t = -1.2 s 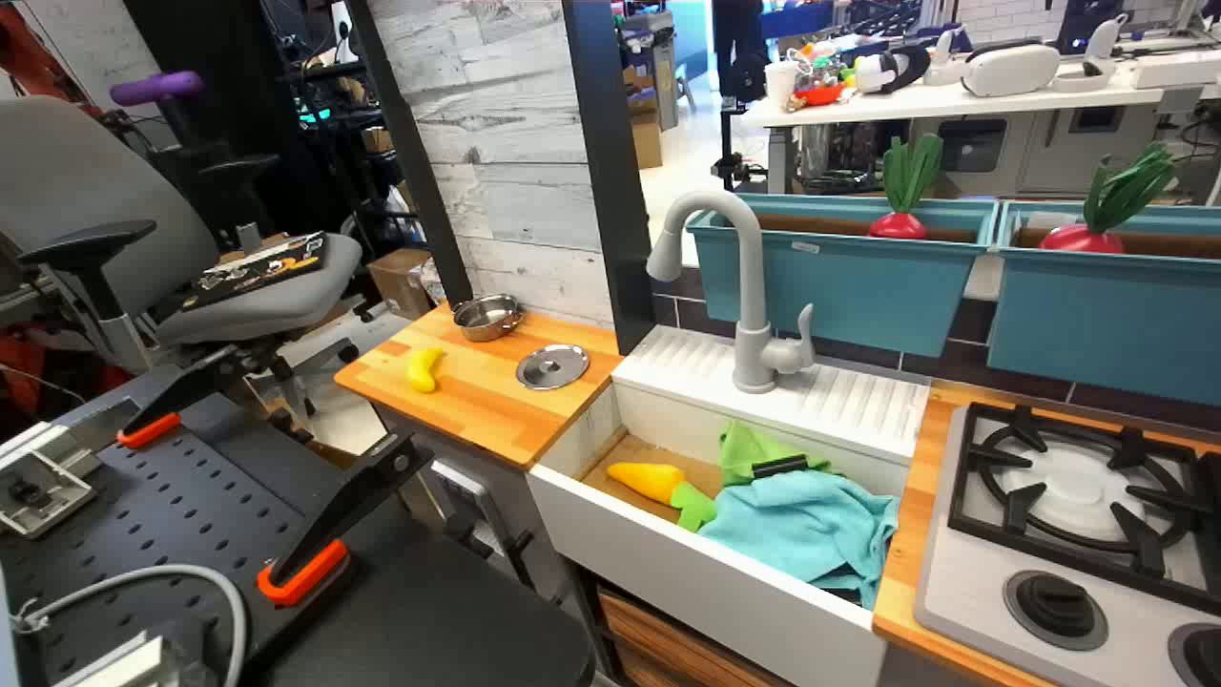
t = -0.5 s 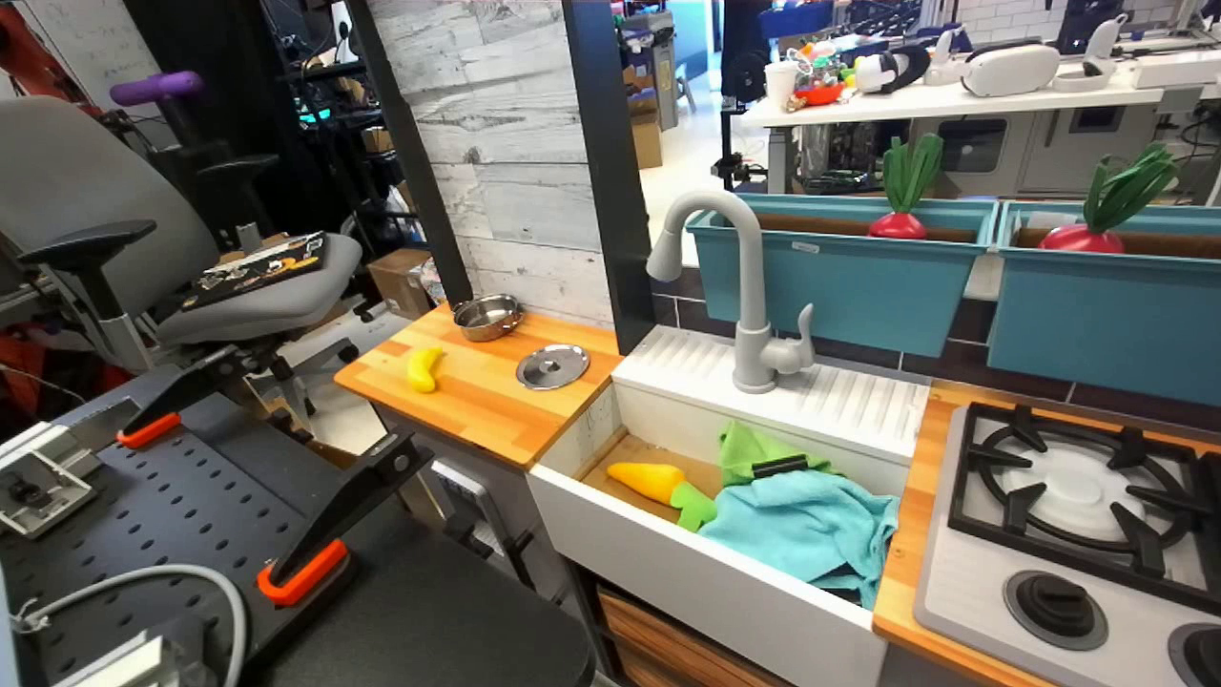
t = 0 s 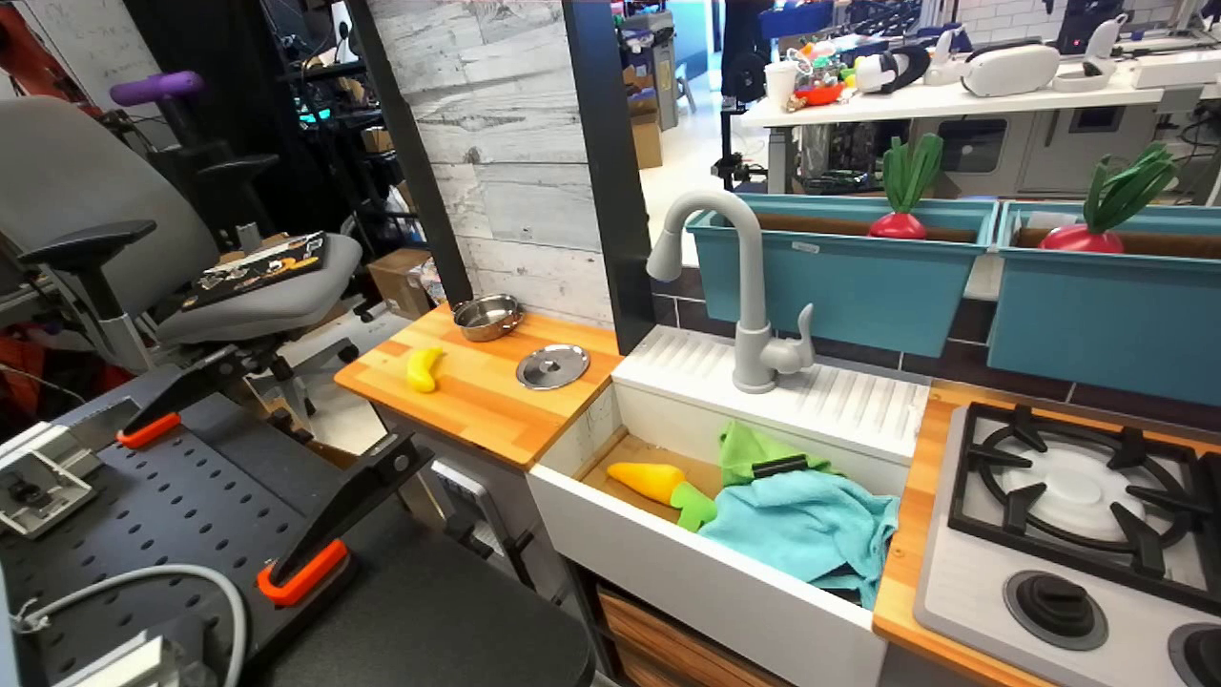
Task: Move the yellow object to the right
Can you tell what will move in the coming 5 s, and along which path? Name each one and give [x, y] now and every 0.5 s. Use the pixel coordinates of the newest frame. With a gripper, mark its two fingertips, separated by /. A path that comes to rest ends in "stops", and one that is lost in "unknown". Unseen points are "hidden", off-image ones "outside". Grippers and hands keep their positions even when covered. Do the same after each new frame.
gripper: outside outside outside outside outside outside [305, 146]/[271, 133] [331, 190]/[296, 173] [343, 226]/[305, 212] [390, 300]/[346, 290] [422, 347]/[375, 340]

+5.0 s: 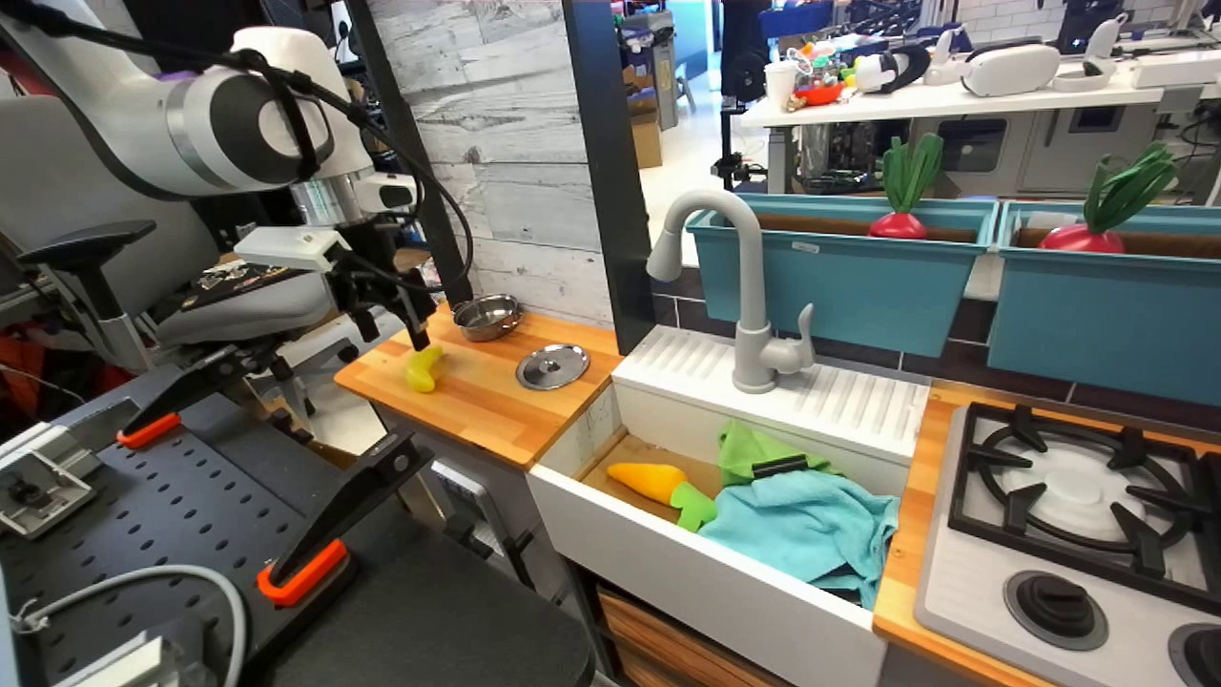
yellow toy banana: [424, 368] [424, 368] [418, 363] [420, 359] [456, 370] [491, 380] [514, 389] [525, 395] [537, 401] stops
gripper: [422, 347]/[375, 340] [442, 368]/[404, 363] [431, 370]/[416, 369] [425, 342]/[411, 340] [470, 328]/[457, 321] [504, 371]/[491, 362] [526, 398]/[513, 387] [547, 395]/[530, 380] [552, 402]/[512, 365] [493, 367]/[451, 329] [493, 370]/[451, 333]

